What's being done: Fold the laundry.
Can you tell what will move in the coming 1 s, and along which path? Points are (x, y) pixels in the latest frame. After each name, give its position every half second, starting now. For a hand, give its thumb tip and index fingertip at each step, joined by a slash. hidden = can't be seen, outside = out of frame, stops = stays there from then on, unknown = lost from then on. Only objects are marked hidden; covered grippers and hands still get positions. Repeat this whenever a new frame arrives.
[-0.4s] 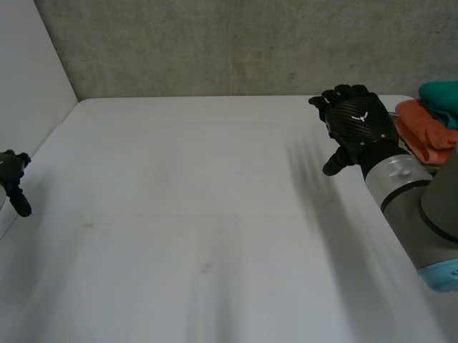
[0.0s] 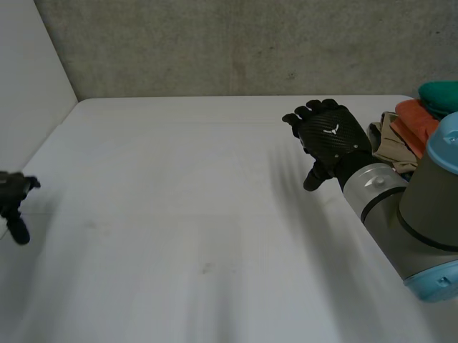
left black-gloved robot hand: (23, 241)/(38, 184) (4, 196)/(16, 137) (47, 162)/(44, 110)
right black-gloved robot hand: (308, 186)/(284, 119) (309, 189)/(284, 124) (323, 169)/(308, 101)

